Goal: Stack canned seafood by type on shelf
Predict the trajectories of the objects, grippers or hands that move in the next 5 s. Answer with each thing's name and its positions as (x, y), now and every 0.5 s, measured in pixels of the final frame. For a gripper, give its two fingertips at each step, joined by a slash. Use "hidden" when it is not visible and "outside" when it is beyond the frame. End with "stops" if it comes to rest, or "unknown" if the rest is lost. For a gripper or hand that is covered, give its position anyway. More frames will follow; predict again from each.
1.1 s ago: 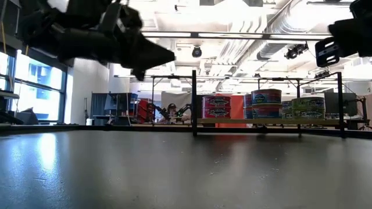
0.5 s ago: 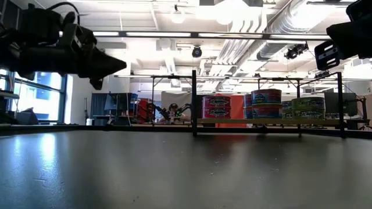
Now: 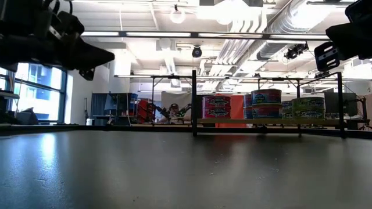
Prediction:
left gripper: (114, 55)/(115, 59) (94, 53)/(95, 57) (88, 42)/(89, 46) stops
right gripper: (326, 30)/(326, 34) (324, 31)/(324, 35) (333, 19)/(332, 23) (331, 7)/(330, 12) (319, 16)/(318, 19) (322, 21)/(322, 25) (317, 26)/(316, 30) (306, 33)/(305, 37) (306, 40)/(305, 44) stops

